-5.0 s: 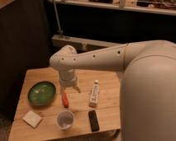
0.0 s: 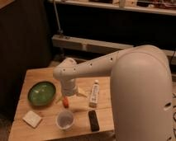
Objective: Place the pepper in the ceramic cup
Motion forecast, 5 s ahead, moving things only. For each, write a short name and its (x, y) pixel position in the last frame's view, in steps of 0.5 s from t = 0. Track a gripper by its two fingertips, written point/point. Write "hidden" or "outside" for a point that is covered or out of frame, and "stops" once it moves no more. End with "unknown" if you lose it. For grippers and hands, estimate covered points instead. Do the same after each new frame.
robot's right gripper: (59, 102)/(83, 96) (60, 103)/(84, 97) (62, 104)/(85, 97) (55, 100)/(78, 93) (55, 102)/(76, 93) (54, 103)/(75, 93) (56, 103)/(77, 94) (56, 103)/(77, 94) (58, 103)/(79, 94) (60, 103)/(80, 94) (56, 103)/(75, 93)

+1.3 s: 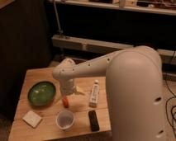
robot's right gripper: (58, 102)/(81, 95) (55, 100)/(77, 92) (55, 103)/(76, 93) (53, 102)/(74, 93) (57, 103)/(78, 94) (59, 103)/(80, 94) (60, 103)/(80, 94) (56, 103)/(76, 93) (57, 103)/(75, 94) (61, 102)/(71, 96) (66, 101)/(71, 98)

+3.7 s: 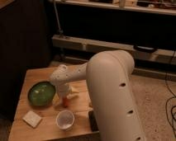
robot's right gripper: (56, 103)/(75, 93) (60, 103)/(75, 95) (65, 101)/(71, 98) (68, 99)/(70, 98) (70, 97)/(71, 96) (69, 92)/(70, 92) (68, 93)/(69, 92) (66, 96)/(67, 95) stops

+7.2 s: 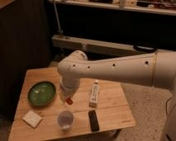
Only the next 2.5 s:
red chili pepper: (65, 97) (64, 98) (63, 101) (61, 105) (61, 109) (62, 112)
robot's right gripper: (67, 97)/(68, 96) (65, 99)/(66, 98) (64, 102)/(65, 101) (62, 106)/(63, 105) (63, 109)/(63, 108) (63, 113)/(64, 112)

